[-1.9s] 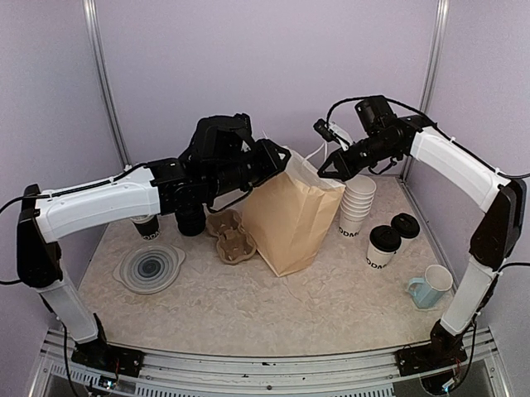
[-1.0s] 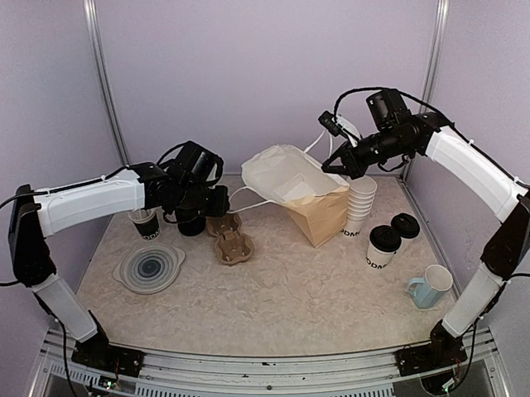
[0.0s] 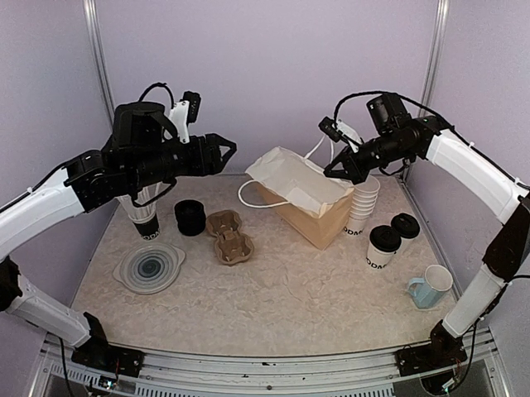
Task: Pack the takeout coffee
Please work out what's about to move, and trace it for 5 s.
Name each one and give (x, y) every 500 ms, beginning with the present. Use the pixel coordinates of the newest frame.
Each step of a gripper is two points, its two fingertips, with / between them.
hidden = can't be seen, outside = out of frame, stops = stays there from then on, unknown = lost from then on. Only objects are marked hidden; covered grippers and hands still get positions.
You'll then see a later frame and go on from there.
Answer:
cardboard cup carrier: (230, 237) (230, 237) (230, 237) (231, 237) (232, 238) (241, 253) (243, 261) (243, 261) (243, 261) (243, 261) (232, 207)
robot's left gripper: (210, 149)/(234, 147) (200, 206)/(204, 206) (224, 233)/(225, 233) (241, 238)/(241, 238) (242, 260)/(243, 260) (213, 269)/(214, 269) (227, 234)/(240, 243) (236, 249)/(244, 261) (243, 255)/(249, 264) (242, 257)/(247, 263) (227, 221)/(233, 227)
robot's right gripper: (326, 173)/(327, 173) (326, 168)/(326, 168) (328, 167)/(328, 167) (330, 166)/(330, 165) (332, 164)/(332, 164) (332, 164)/(332, 164) (339, 162)/(339, 162) (341, 165)/(341, 165) stops

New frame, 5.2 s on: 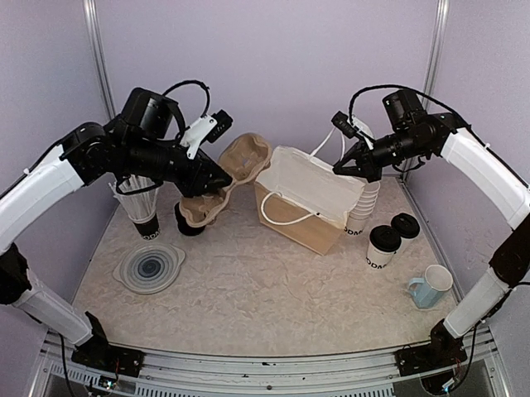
brown paper bag: (306, 199) (292, 228) (287, 246) (278, 252) (277, 257) (276, 266) (271, 269) (268, 276) (264, 280) (257, 282) (250, 282)
cardboard cup carrier: (226, 179) (265, 111) (311, 174) (301, 204) (291, 215) (283, 230) (276, 246) (269, 253) (262, 258) (255, 260) (248, 259)
robot's left gripper: (223, 175)/(230, 181) (253, 102)/(258, 107) (306, 170)/(309, 178) (297, 199)/(300, 209) (288, 209)/(290, 219) (280, 227)/(283, 238) (274, 242)/(277, 253) (270, 253)/(273, 263) (262, 262)/(267, 271) (258, 250)/(264, 259) (246, 258)/(253, 266)
robot's right gripper: (336, 170)/(336, 170) (320, 191)/(320, 191) (313, 207)/(313, 207) (308, 217)/(308, 216) (307, 214)/(307, 214) (306, 218)/(306, 218) (303, 217)/(303, 216) (315, 206)/(310, 193) (327, 207)/(322, 193) (323, 214)/(317, 202) (321, 225)/(315, 213)

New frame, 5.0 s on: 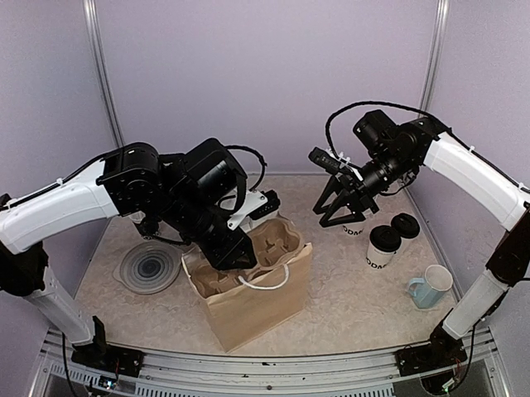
brown paper bag: (250, 282) (250, 282) (248, 281) (254, 279) (253, 279) (245, 285) (244, 287) (246, 290) (255, 304) (256, 307) (275, 315)
cardboard cup carrier: (248, 259) (248, 259) (244, 259) (252, 260) (251, 265) (244, 273) hidden hidden hidden hidden (265, 343)
robot's left gripper: (247, 257)/(253, 265) (246, 260)/(252, 268) (240, 264)/(246, 270) (247, 267)/(254, 273) (250, 265)/(258, 270) (242, 278)/(250, 284) (240, 288)/(249, 294) (240, 292)/(253, 301) (254, 251)/(272, 263) (267, 227)/(282, 237) (276, 218)/(292, 229)
robot's right gripper: (321, 224)/(316, 212) (321, 227)/(315, 216) (320, 228)/(314, 217) (320, 233)/(314, 221) (320, 236)/(314, 224) (320, 237)/(314, 225) (320, 237)/(314, 225) (320, 238)/(315, 226) (321, 238)/(315, 226) (324, 236)/(319, 223) (326, 237)/(321, 224)

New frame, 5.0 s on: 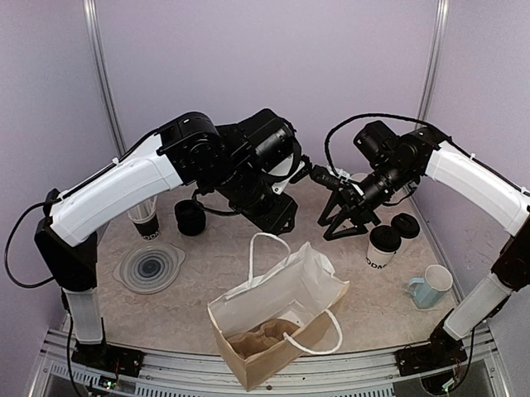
brown paper bag: (277, 316) (271, 314) (271, 314) (274, 284) (277, 286) (279, 289) (275, 276) (269, 259) (272, 256) (283, 232) (286, 204)
cardboard cup carrier: (265, 343) (263, 342) (263, 342) (271, 311) (266, 303) (261, 296) (264, 290) (270, 283) (271, 283) hidden hidden
robot's left gripper: (276, 219)/(292, 230) (228, 189)/(250, 199) (225, 235)/(244, 247) (279, 205)/(280, 205) (297, 218)/(298, 219) (312, 250)/(312, 251) (284, 191)/(285, 191) (273, 184)/(273, 184) (278, 180)/(279, 180) (295, 131)/(296, 131) (297, 129)/(298, 129)
robot's right gripper: (326, 237)/(321, 224) (326, 237)/(321, 223) (325, 237)/(320, 224) (330, 226)/(327, 215) (335, 212)/(334, 202) (344, 211)/(344, 200) (350, 207)/(347, 191) (351, 240)/(333, 210) (311, 224)/(311, 223) (285, 171)/(285, 170) (314, 139)/(314, 139)

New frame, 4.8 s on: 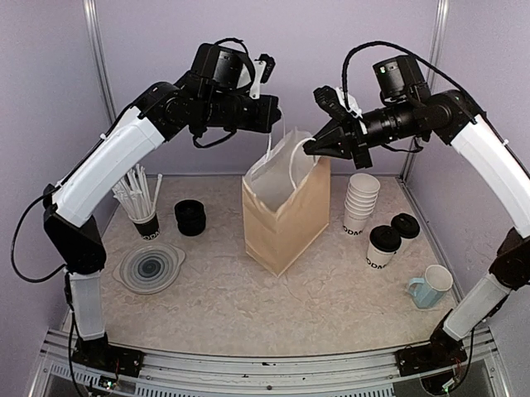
brown paper bag: (286, 203) (287, 204) (298, 213) (261, 210) (238, 208) (238, 208) (245, 210) (260, 239) (269, 252) (267, 237) (267, 237)
robot's left gripper: (280, 117)/(280, 117) (301, 116)/(302, 116) (280, 118)/(281, 118) (238, 132)/(265, 132) (212, 121)/(242, 125) (213, 134)/(235, 139) (243, 153)/(243, 153) (276, 216)/(276, 216) (272, 198)/(273, 198) (272, 191)/(273, 191) (271, 190)/(271, 190)
robot's right gripper: (307, 148)/(307, 147) (311, 139)/(311, 139) (301, 148)/(301, 148) (303, 179)/(299, 158) (305, 186)/(302, 164) (311, 193)/(308, 171) (318, 191)/(317, 171) (331, 187)/(332, 169) (348, 194)/(349, 176) (389, 239)/(390, 215) (389, 240)/(390, 217)

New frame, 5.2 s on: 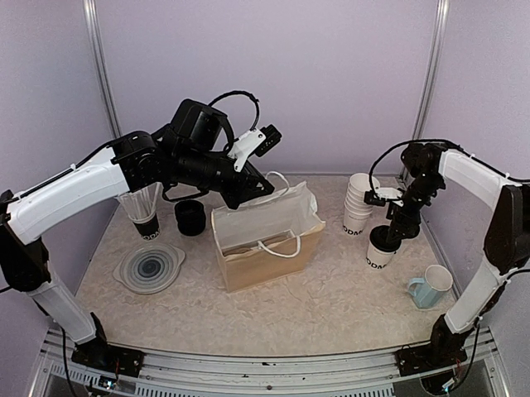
brown paper bag: (267, 237) (266, 237) (266, 236) (265, 236) (265, 235) (274, 245) (277, 246) (279, 248) (278, 253) (282, 263) (286, 269)
cardboard cup carrier: (264, 260) (264, 260) (264, 260) hidden hidden (268, 259) (274, 261) (274, 263) (274, 266) (276, 270) (278, 273)
white coffee cup with black lid: (383, 246) (383, 246) (383, 247) (374, 228) (355, 168) (327, 193) (314, 220) (304, 224) (303, 240) (308, 256) (312, 261)
robot's left gripper: (271, 190)/(272, 190) (271, 191)/(272, 191) (271, 193)/(271, 193) (269, 191)/(269, 192) (273, 192)/(273, 193) (280, 184)/(281, 185) (282, 187)/(282, 187) (284, 181)/(285, 181) (279, 169)/(295, 184) (226, 158)/(244, 164) (252, 213)/(267, 216)
robot's right gripper: (388, 241)/(388, 219) (387, 244)/(387, 223) (385, 246)/(386, 228) (381, 236)/(381, 217) (382, 168)/(376, 142) (354, 197)/(343, 166) (332, 225)/(323, 193) (317, 227)/(307, 196) (317, 244)/(304, 213) (330, 274)/(314, 245) (324, 272)/(311, 242)

